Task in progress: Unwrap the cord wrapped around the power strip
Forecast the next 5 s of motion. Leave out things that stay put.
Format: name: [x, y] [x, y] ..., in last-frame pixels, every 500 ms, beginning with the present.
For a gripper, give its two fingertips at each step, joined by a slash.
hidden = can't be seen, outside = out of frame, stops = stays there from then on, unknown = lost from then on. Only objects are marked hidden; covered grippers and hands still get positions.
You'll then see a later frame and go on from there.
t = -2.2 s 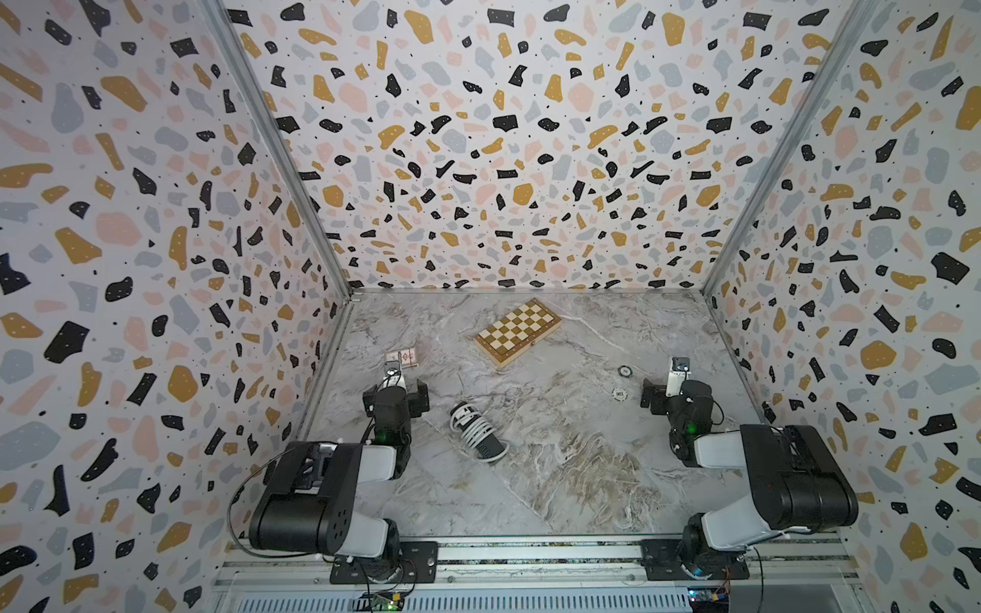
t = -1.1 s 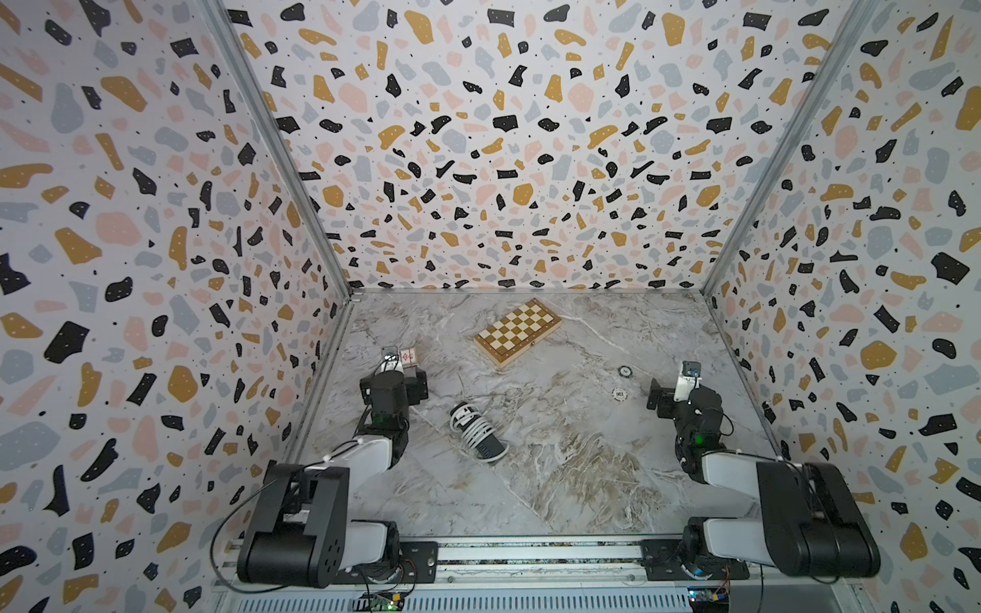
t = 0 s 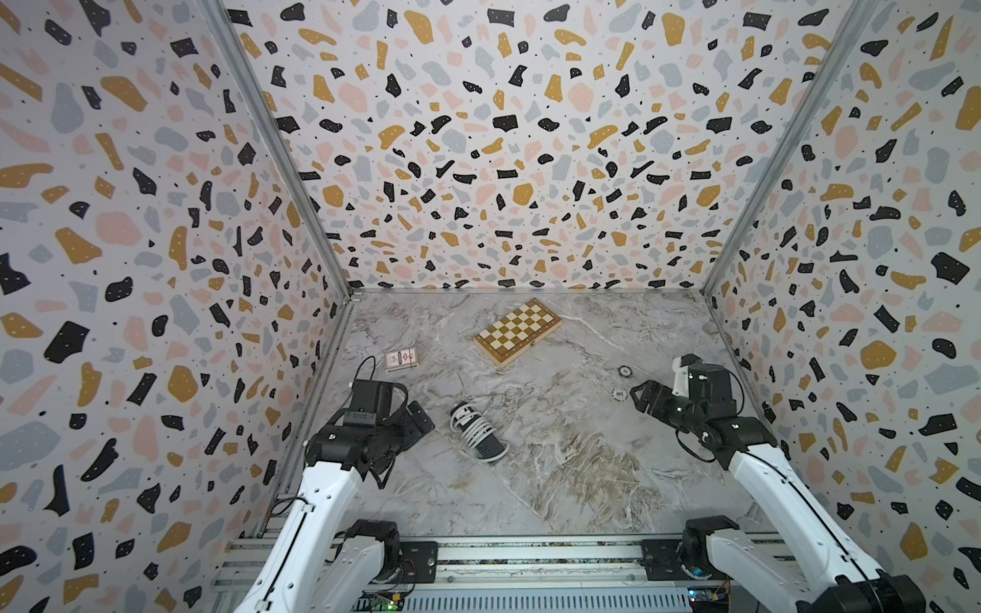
robot's left gripper: [395, 449]/[428, 420] [399, 451]/[431, 420] [394, 456]/[425, 423] [383, 461]/[414, 425] [383, 462]/[414, 427] [385, 460]/[416, 424] [401, 456]/[431, 423] [410, 463]/[437, 430] [405, 481]/[432, 443] [407, 493]/[429, 451] [405, 494]/[425, 453]
robot's right gripper: [631, 392]/[658, 405] [567, 441]/[597, 429] [517, 457]/[544, 430] [484, 469]/[510, 438] [482, 465]/[504, 438] [485, 457]/[500, 439] [490, 455]/[505, 437] [483, 466]/[508, 437] [504, 442]/[533, 418] [494, 452]/[517, 431] [483, 465]/[504, 441]

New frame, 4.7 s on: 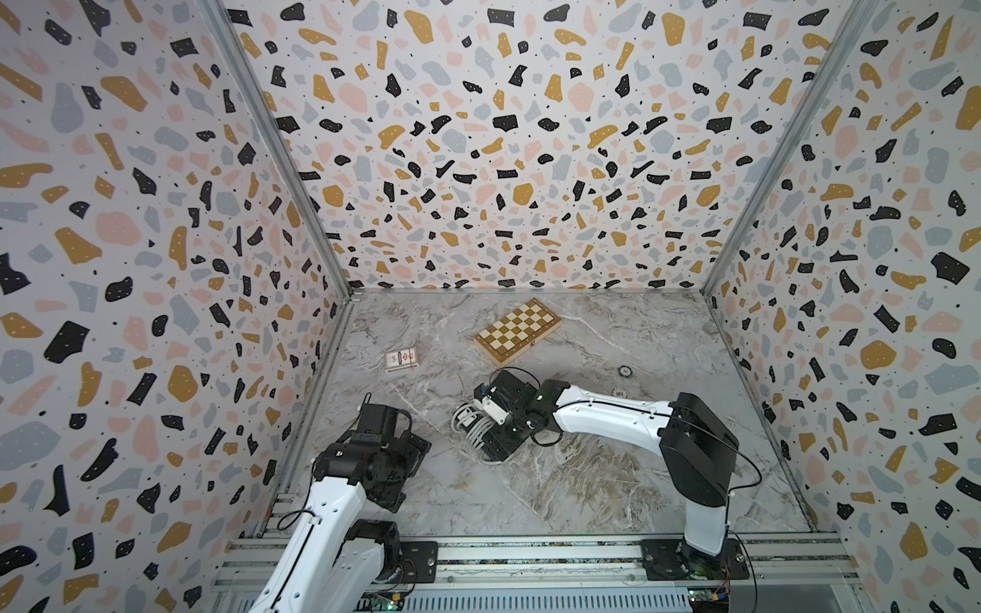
black power strip: [480, 432] [480, 432] [480, 432] [480, 432] [493, 402] [516, 372] [537, 359] [546, 356] [548, 354] [556, 363] [567, 377]
white power cord: [475, 429] [475, 429] [475, 429] [475, 429] [483, 395] [503, 367] [523, 357] [530, 357] [530, 356] [530, 361] [535, 376]
robot's left gripper: [405, 493]/[427, 451] [404, 494]/[424, 453] [402, 489]/[423, 449] [401, 485]/[421, 447] [413, 439]/[434, 409] [434, 393]/[453, 368] [433, 342]/[461, 347] [468, 341]/[487, 375] [500, 355]/[509, 378] [487, 356]/[488, 358] [488, 355]/[489, 356]
robot's right gripper: [487, 452]/[509, 431] [486, 463]/[505, 440] [487, 462]/[508, 438] [490, 459]/[503, 443] [488, 438]/[503, 420] [517, 397]/[536, 383] [535, 390]/[551, 372] [548, 391]/[560, 370] [549, 390]/[560, 368] [564, 390]/[577, 368] [566, 420]/[575, 396]

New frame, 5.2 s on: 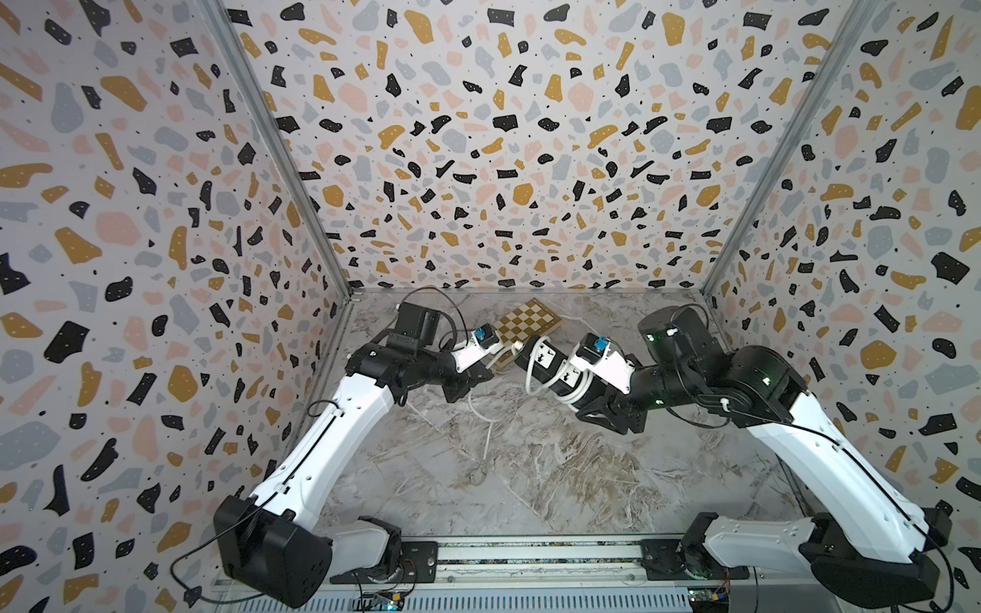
black power strip: [572, 382] [571, 358] [570, 337] [574, 339] [582, 358] [586, 367] [589, 345] [585, 329] [584, 323] [594, 350] [581, 372]
white power cord: [538, 383] [540, 372] [542, 361] [540, 364] [535, 377] [530, 391] [533, 390] [536, 386] [535, 383] [529, 385] [521, 398]
robot's left gripper: [491, 375]/[492, 376] [483, 341]/[503, 381] [513, 325]/[527, 355] [522, 339]/[523, 341] [496, 350]/[496, 352] [460, 356]/[478, 376] [483, 343]/[501, 380] [545, 326]/[558, 361] [565, 340]/[569, 356] [527, 337]/[528, 338] [512, 358]/[513, 359]
robot's right gripper: [577, 416]/[585, 390] [576, 375]/[591, 352] [568, 372]/[583, 350] [572, 359]/[589, 338] [582, 387]/[599, 367] [591, 404]/[606, 382] [587, 371]/[604, 349] [582, 361]/[600, 339] [579, 355]/[597, 334] [597, 374]/[616, 354] [590, 410]/[601, 386]

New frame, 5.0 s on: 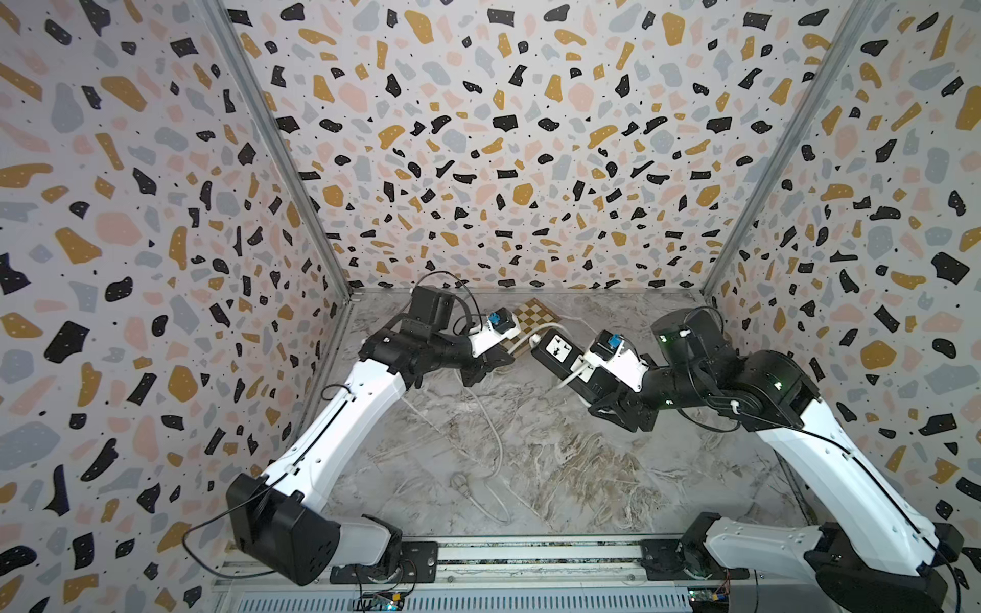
black power strip: [581, 372] [593, 328] [584, 323] [592, 319] [598, 342] [589, 371] [592, 356] [602, 346] [593, 369] [586, 388] [581, 394]
white power cord: [521, 398] [527, 395] [523, 394] [523, 394] [517, 397] [507, 401] [507, 408] [504, 409] [501, 422] [501, 434] [503, 439]
robot's left gripper: [512, 358]/[513, 359] [503, 347]/[514, 381] [542, 331]/[553, 374] [548, 360]/[550, 371] [529, 359]/[530, 360] [521, 326]/[522, 327] [520, 344]/[522, 346] [499, 317]/[519, 345] [527, 335]/[529, 384] [553, 359]/[547, 411] [558, 374]/[555, 403]
robot's right gripper: [590, 410]/[601, 386] [591, 357]/[609, 336] [581, 356]/[599, 336] [583, 353]/[601, 334] [597, 382]/[616, 364] [592, 421]/[603, 400] [593, 395]/[605, 373] [602, 376]/[619, 355] [607, 412]/[612, 384] [608, 421]/[609, 391] [602, 418]/[602, 389]

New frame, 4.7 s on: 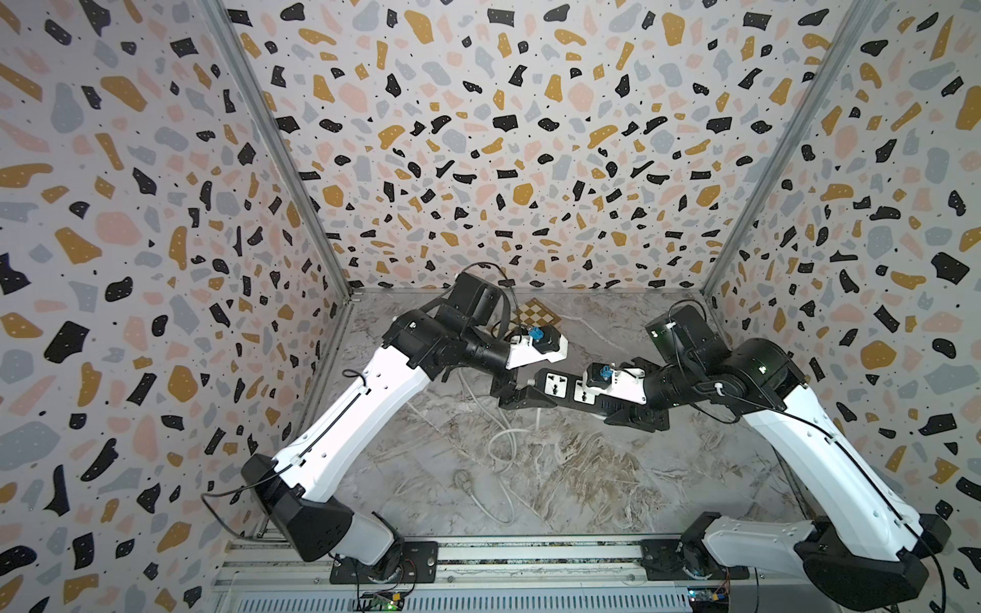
black power strip: [583, 395] [580, 394] [576, 390] [564, 371] [542, 328] [533, 291] [537, 287] [553, 297] [568, 307] [585, 317] [597, 318]
white power cord: [501, 438] [504, 440] [508, 441] [519, 441] [522, 436] [520, 424] [521, 423] [524, 422] [527, 422] [531, 421] [536, 419]
robot's left gripper: [561, 362]/[556, 405] [558, 374]/[555, 402] [562, 376]/[558, 401] [551, 359]/[554, 383] [530, 315]/[543, 333] [521, 287]/[538, 301] [509, 272]/[528, 283] [513, 262]/[532, 266] [535, 295]/[551, 301] [583, 332]/[596, 343] [592, 314]/[606, 324]
robot's right gripper: [606, 421]/[606, 392] [602, 418]/[601, 389] [600, 419]/[599, 390] [608, 398]/[624, 360] [595, 411]/[619, 391] [569, 441]/[586, 421] [587, 418]/[588, 416] [628, 407]/[652, 396] [629, 369]/[666, 357] [653, 381]/[687, 387] [603, 419]/[632, 428]

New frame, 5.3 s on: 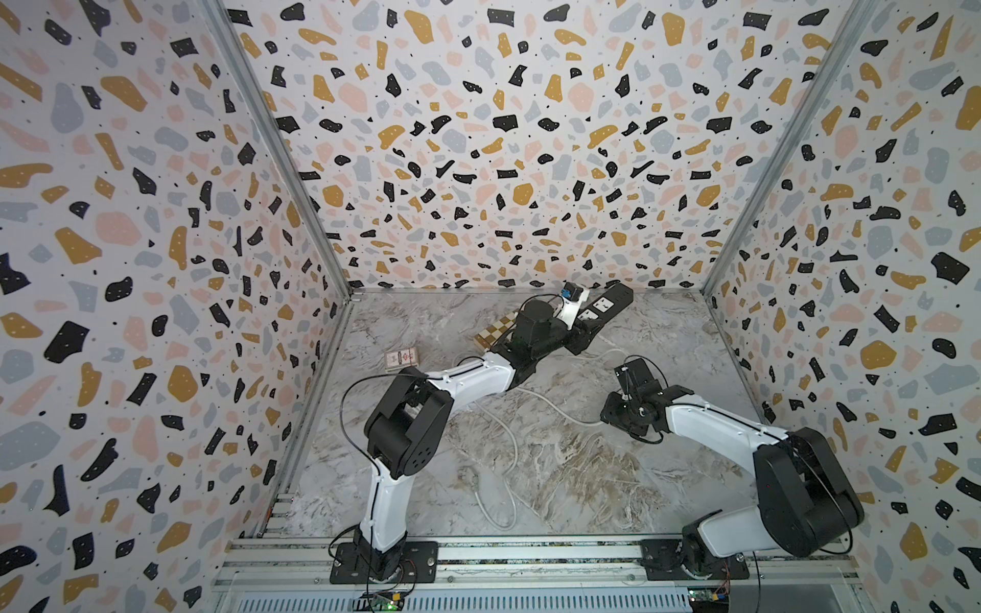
black power strip: [599, 311] [595, 317] [580, 329] stops
white power cord: [537, 418] [553, 422] [564, 433] [564, 433] [564, 431] [566, 428] [566, 428] [566, 428] [566, 428] [556, 415] [544, 408]
robot's left gripper: [592, 314]/[606, 324] [588, 319]/[602, 327] [579, 331]/[594, 338] [578, 329]/[601, 342] [582, 302]/[609, 318] [493, 318]/[523, 325] [430, 431]/[463, 423] [438, 496]/[475, 491] [464, 496]/[481, 495] [413, 432]/[425, 430] [376, 419]/[387, 414]
robot's right gripper: [602, 414]/[619, 422] [641, 430]/[643, 432] [660, 460]/[662, 461] [660, 463]/[662, 465] [646, 454]/[662, 464] [648, 398]/[692, 413] [607, 380]/[642, 390] [605, 393]/[640, 403] [609, 390]/[643, 399] [614, 386]/[649, 396] [618, 377]/[653, 388]

